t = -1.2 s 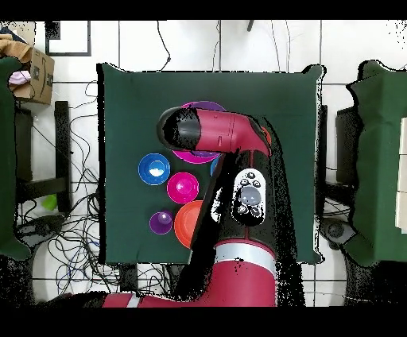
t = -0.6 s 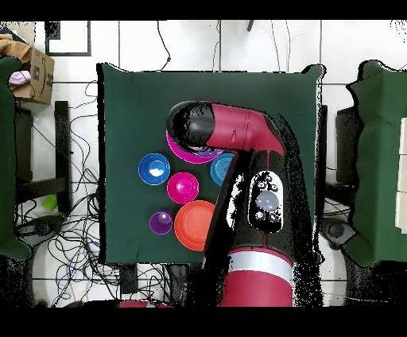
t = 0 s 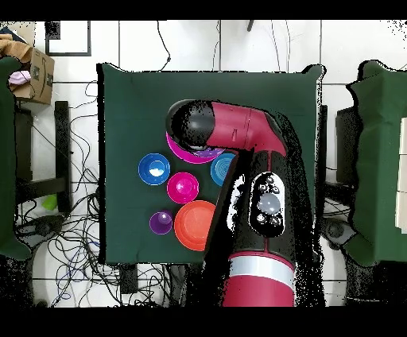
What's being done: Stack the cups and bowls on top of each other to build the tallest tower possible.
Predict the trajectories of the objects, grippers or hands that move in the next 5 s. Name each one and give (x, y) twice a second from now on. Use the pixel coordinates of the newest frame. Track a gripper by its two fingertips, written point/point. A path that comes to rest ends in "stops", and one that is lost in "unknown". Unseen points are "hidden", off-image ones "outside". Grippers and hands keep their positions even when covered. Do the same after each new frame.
gripper: (210, 124)/(210, 124) (208, 119)/(208, 119) (204, 113)/(204, 113) (198, 113)/(198, 113) (198, 113)/(198, 113) (198, 112)/(198, 112) (195, 117)/(195, 117) (190, 122)/(190, 122) (191, 122)/(191, 122) (195, 121)/(195, 121) (196, 118)/(196, 118)

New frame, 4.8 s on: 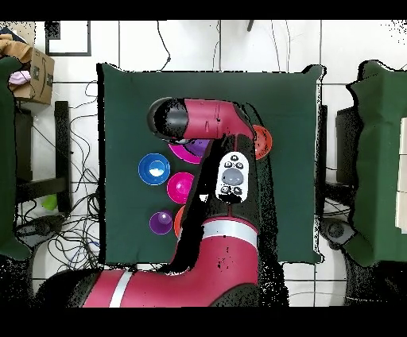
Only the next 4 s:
gripper: (196, 119)/(196, 119) (197, 117)/(197, 117) (197, 120)/(197, 120) (197, 124)/(197, 124) (198, 125)/(198, 125) (199, 125)/(199, 125) (199, 126)/(199, 126) (199, 126)/(199, 126) (194, 124)/(206, 128)

